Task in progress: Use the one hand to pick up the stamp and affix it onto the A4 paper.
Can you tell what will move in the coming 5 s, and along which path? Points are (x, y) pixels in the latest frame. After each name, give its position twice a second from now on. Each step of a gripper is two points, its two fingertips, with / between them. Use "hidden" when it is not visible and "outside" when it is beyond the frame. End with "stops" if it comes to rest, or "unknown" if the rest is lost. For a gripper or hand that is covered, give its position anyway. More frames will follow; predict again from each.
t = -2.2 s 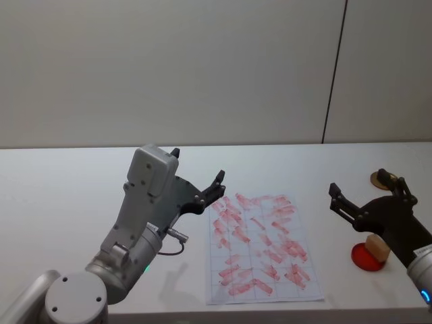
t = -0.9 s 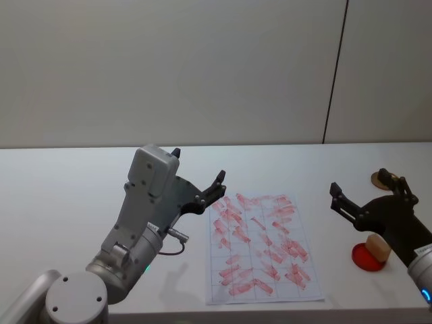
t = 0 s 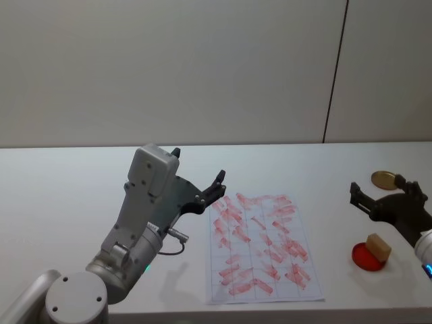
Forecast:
wooden stamp: (378, 248) (378, 248) (375, 248) (375, 247) (378, 247) (378, 247) (376, 238) (373, 236) (372, 243) (370, 246) (365, 240)
robot's right gripper: (351, 189)/(392, 180) (367, 210)/(407, 205) (371, 227)/(410, 222) (361, 240)/(396, 232) (367, 246)/(385, 241) (368, 245)/(376, 243) (366, 237)/(374, 234) (363, 232)/(371, 229) (363, 243)/(371, 241) (362, 245)/(370, 243) (357, 246)/(366, 243)

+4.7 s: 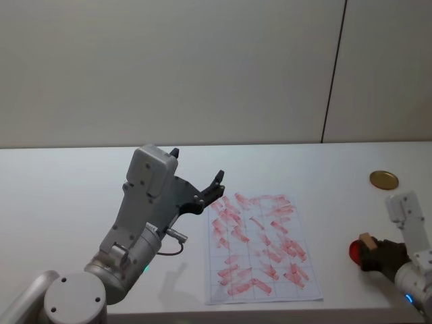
wooden stamp: (368, 246) (364, 236) (359, 225) (346, 202) (315, 222) (301, 235) (288, 247) (275, 260) stops
robot's right gripper: (359, 246)/(368, 243) (356, 245)/(364, 243) (351, 222)/(360, 219) (336, 201)/(345, 198) (306, 220)/(314, 217) (282, 242)/(290, 237) (272, 252)/(279, 247) (266, 262)/(273, 257) (268, 265)/(275, 261) (272, 268)/(279, 263) (272, 267)/(279, 263)

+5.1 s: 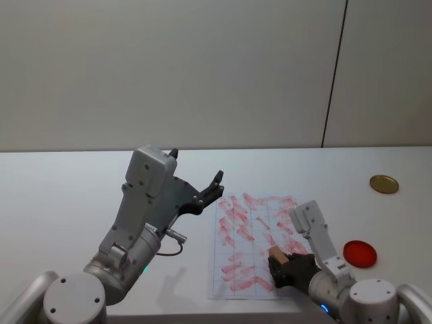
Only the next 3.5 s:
wooden stamp: (278, 260) (279, 242) (288, 190) (327, 186) (360, 207) (364, 219) (367, 232) (371, 242)
robot's right gripper: (272, 266)/(279, 262) (269, 242)/(276, 238) (278, 190)/(286, 186) (318, 185)/(327, 183) (350, 207)/(359, 204) (363, 233)/(372, 231) (355, 242)/(370, 238) (347, 232)/(379, 224)

